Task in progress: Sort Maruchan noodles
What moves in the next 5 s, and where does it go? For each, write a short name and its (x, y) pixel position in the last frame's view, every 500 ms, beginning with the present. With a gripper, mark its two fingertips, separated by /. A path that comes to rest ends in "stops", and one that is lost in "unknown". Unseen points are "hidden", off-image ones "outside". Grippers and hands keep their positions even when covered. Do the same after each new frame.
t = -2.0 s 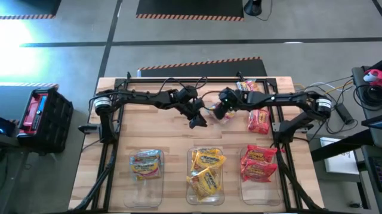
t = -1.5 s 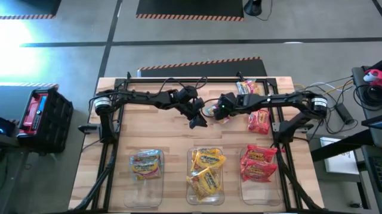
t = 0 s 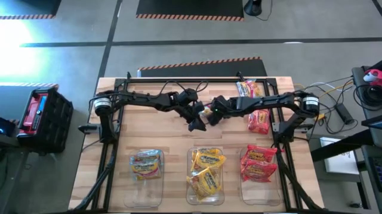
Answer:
robot's left gripper: (205, 128)/(206, 130) (205, 128)/(206, 130) (204, 129)/(205, 131) (204, 129)/(205, 131) (204, 128)/(205, 130) (204, 127)/(205, 130) (204, 113)/(206, 115) (203, 109)/(206, 110) (197, 109)/(200, 110) (196, 110)/(199, 111) (200, 114)/(202, 113)
robot's right gripper: (216, 114)/(220, 111) (212, 115)/(217, 114) (214, 116)/(216, 111) (215, 115)/(219, 112) (215, 122)/(219, 120) (220, 122)/(224, 120) (224, 121)/(227, 117) (219, 121)/(220, 116) (220, 123)/(222, 118) (219, 123)/(220, 118) (218, 122)/(219, 117)

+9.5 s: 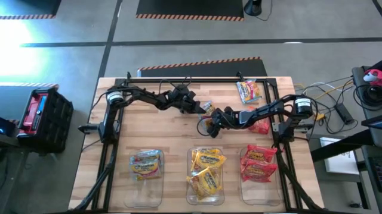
blue and pink Maruchan noodle packet: (209, 115) (208, 114) (207, 114) (203, 109) (184, 125) (168, 142) (155, 161) (147, 173) (147, 179) (147, 185) (146, 187)
robot's left gripper: (204, 114)/(206, 114) (203, 115)/(205, 114) (202, 113)/(204, 112) (200, 109)/(201, 109) (179, 118)/(181, 119) (156, 148)/(158, 150) (141, 166)/(142, 170) (140, 173)/(140, 177) (145, 172)/(145, 177) (143, 165)/(143, 172) (153, 149)/(154, 157)
robot's right gripper: (213, 125)/(216, 121) (211, 125)/(214, 121) (214, 125)/(217, 120) (219, 130)/(222, 125) (230, 135)/(232, 130) (222, 130)/(225, 125) stops

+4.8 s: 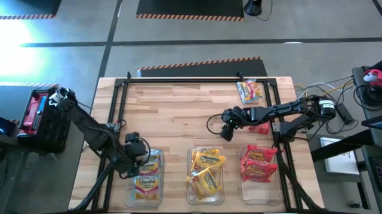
blue and pink Maruchan noodle packet: (249, 91) (249, 91) (249, 91) (249, 91) (249, 91) (249, 91) (249, 91) (249, 91) (248, 92) (241, 97) (222, 109)
robot's left gripper: (147, 154)/(148, 162) (170, 140)/(171, 147) (199, 126)/(200, 133) (211, 137)/(213, 143) (212, 129)/(215, 135) (211, 118)/(214, 122) (208, 108)/(211, 112) (207, 102)/(210, 106) stops
robot's right gripper: (222, 128)/(225, 122) (222, 128)/(225, 122) (222, 128)/(225, 122) (222, 128)/(225, 122) (216, 125)/(219, 120) (212, 113)/(216, 108) (213, 106)/(217, 100) (239, 96)/(245, 93) (247, 94)/(252, 92) (242, 100)/(247, 98) (218, 112)/(221, 111)

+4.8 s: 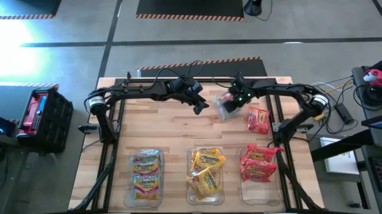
blue and pink Maruchan noodle packet: (227, 106) (214, 114) (214, 114) (213, 114) (212, 115) (213, 116) (213, 117) (213, 117) (213, 116) stops
robot's left gripper: (205, 101)/(208, 106) (204, 106)/(207, 111) (203, 112)/(205, 115) (202, 116)/(204, 117) (196, 119)/(200, 120) (198, 119)/(202, 119) (198, 119)/(202, 119) (198, 118)/(203, 119) (199, 118)/(203, 118) (199, 117)/(203, 117) (205, 116)/(210, 116)
robot's right gripper: (229, 110)/(232, 108) (217, 110)/(219, 108) (219, 110)/(221, 109) (219, 114)/(222, 112) (220, 114)/(222, 113) (221, 116)/(223, 114) (219, 114)/(221, 113) (219, 118)/(221, 117) (221, 117)/(223, 116) (224, 120)/(226, 118) (224, 120)/(226, 118)

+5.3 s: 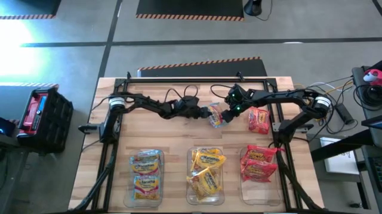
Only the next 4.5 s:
blue and pink Maruchan noodle packet: (217, 115) (216, 115) (216, 115) (215, 116) (202, 116) (180, 126) (152, 157) (145, 176) (140, 188) (143, 190)
robot's left gripper: (207, 114)/(211, 114) (211, 113)/(215, 113) (211, 114)/(213, 114) (211, 112)/(212, 112) (201, 112)/(202, 112) (183, 117)/(183, 118) (150, 152)/(150, 152) (143, 171)/(143, 171) (140, 186)/(140, 186) (147, 190)/(147, 190)
robot's right gripper: (224, 120)/(226, 118) (222, 120)/(224, 118) (222, 119)/(224, 117) (227, 118)/(228, 116) (232, 121)/(234, 119) (232, 121)/(234, 119) (234, 123)/(236, 121) (231, 121)/(233, 119) stops

